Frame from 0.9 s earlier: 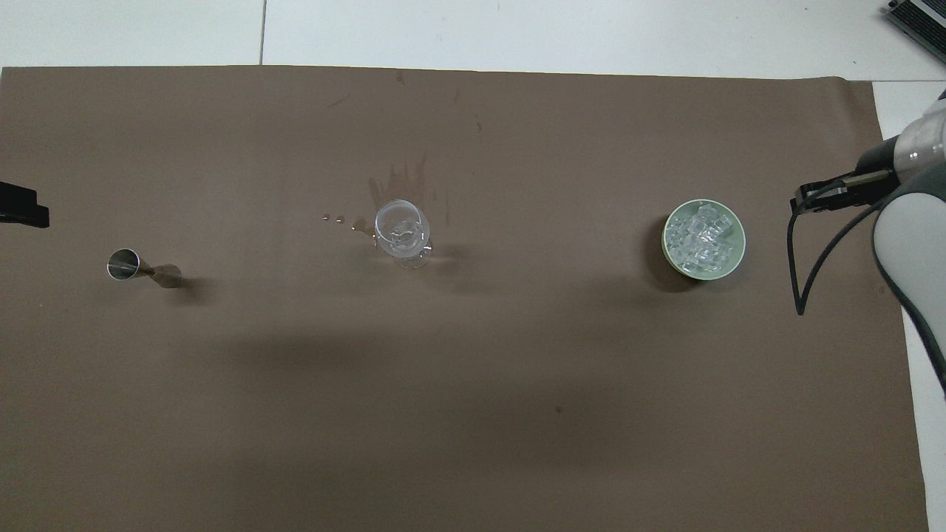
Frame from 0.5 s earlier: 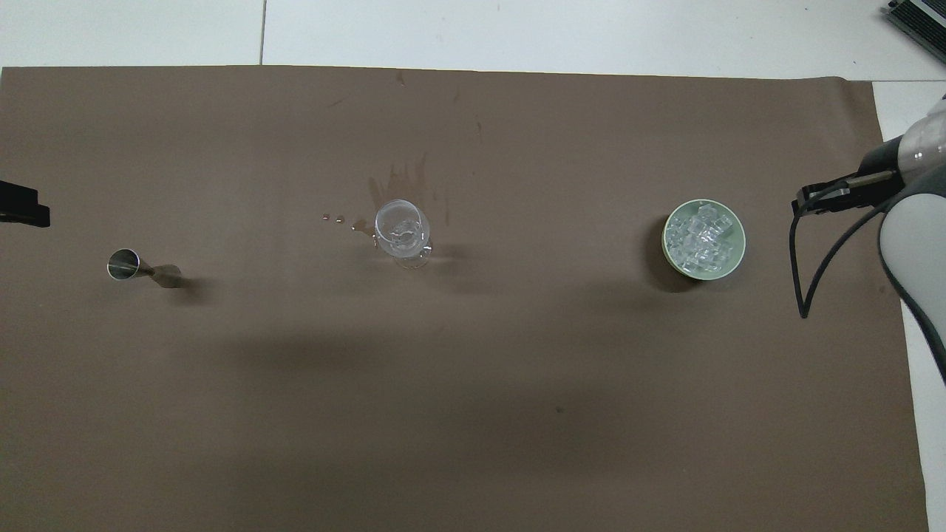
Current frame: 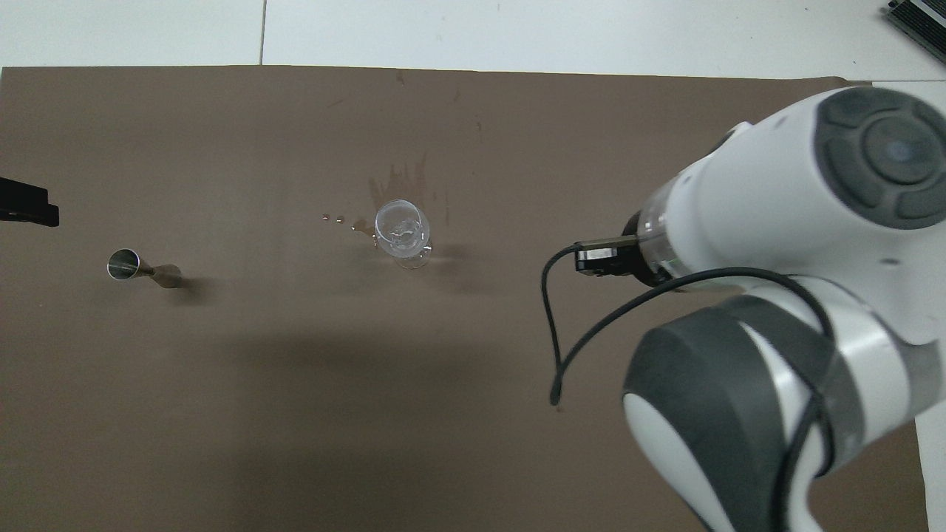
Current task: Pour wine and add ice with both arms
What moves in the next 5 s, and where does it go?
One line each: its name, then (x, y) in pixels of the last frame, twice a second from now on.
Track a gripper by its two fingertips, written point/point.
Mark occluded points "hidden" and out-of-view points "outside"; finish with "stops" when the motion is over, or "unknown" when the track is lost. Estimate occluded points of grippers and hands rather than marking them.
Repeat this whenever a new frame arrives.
robot's left gripper: (56, 214)/outside (57, 215)/outside (73, 216)/outside (76, 216)/outside (78, 214)/outside (79, 214)/outside (79, 213)/outside (79, 210)/outside stops
robot's right gripper: (632, 264)/(612, 265) (511, 265)/(493, 264) (447, 237)/(429, 234) (420, 218)/(402, 216) (413, 213)/(396, 211) (410, 217)/(392, 215) (413, 217)/(388, 214) (425, 208)/(370, 201) (499, 152)/(432, 144) (596, 145)/(530, 123) (713, 159)/(639, 136)

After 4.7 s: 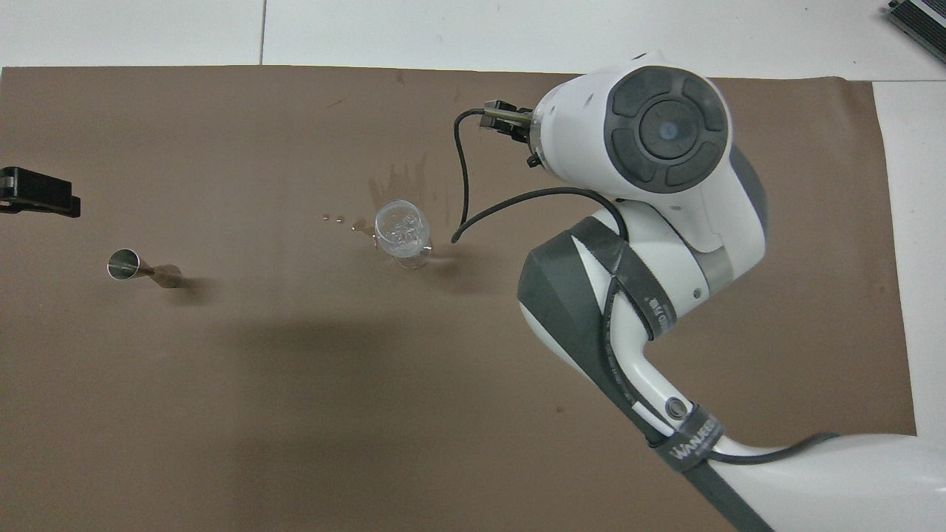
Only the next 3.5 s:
robot's right gripper: (647, 148)/(579, 124) (765, 171)/(687, 149) (891, 199)/(802, 186) (920, 240)/(833, 228) (911, 255)/(829, 241) (923, 264)/(839, 251) (925, 267)/(841, 253) (924, 272)/(841, 258)

